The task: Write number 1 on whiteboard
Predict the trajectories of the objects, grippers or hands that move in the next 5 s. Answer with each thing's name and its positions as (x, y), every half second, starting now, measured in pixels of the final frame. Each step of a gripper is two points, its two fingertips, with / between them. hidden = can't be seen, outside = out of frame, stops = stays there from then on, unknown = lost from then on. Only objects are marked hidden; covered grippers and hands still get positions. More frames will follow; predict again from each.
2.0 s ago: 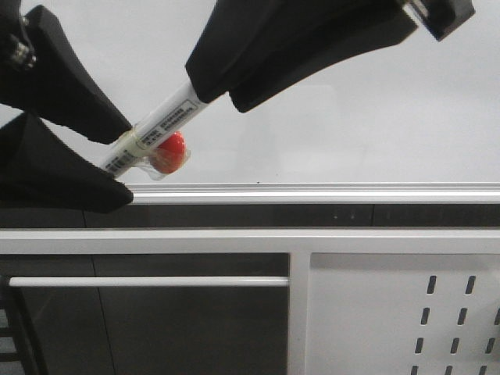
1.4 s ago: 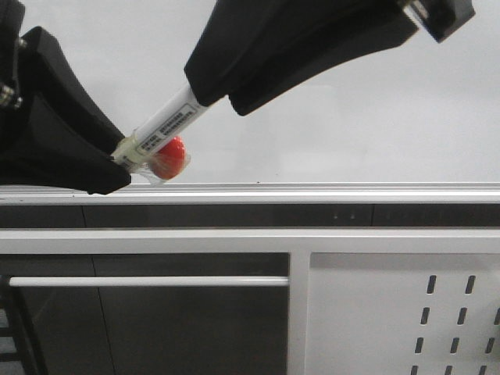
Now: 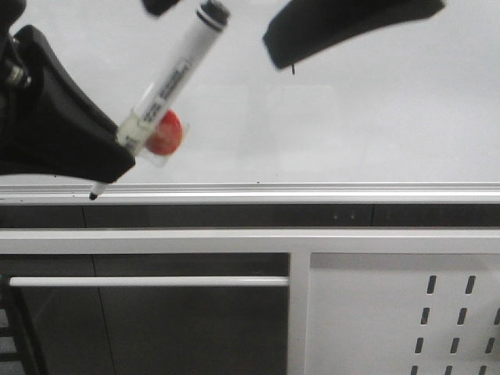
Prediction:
white marker with red magnet: (160, 102) (147, 62) (123, 29) (81, 28) (60, 37) (73, 53) (80, 52) (99, 59) (116, 71) (122, 70) (126, 66)
robot's left gripper: (111, 159)/(113, 169) (146, 75)/(153, 78) (112, 42)/(119, 44) (64, 12)/(70, 12) (50, 77)/(56, 78) (80, 109)/(86, 112) (82, 111)/(89, 111) (102, 109)/(109, 109) (117, 132)/(124, 132) (134, 130)/(141, 130) (133, 117)/(140, 117)
robot's right gripper: outside/(288, 15) outside outside outside stops

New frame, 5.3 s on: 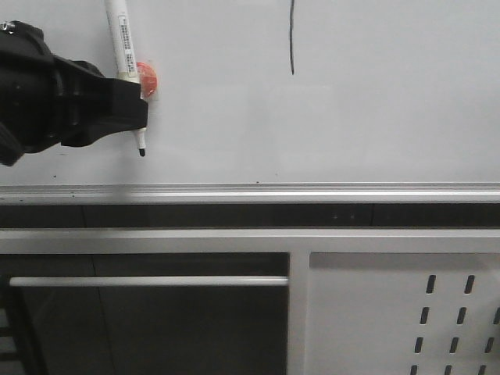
robot's left gripper: (131, 115)/(138, 115) (129, 111)/(136, 111) (123, 111)/(130, 111) (126, 111)/(133, 111) (124, 109)/(139, 109) (119, 109)/(145, 110) (107, 100)/(135, 101) (27, 53)/(28, 53) outside stops

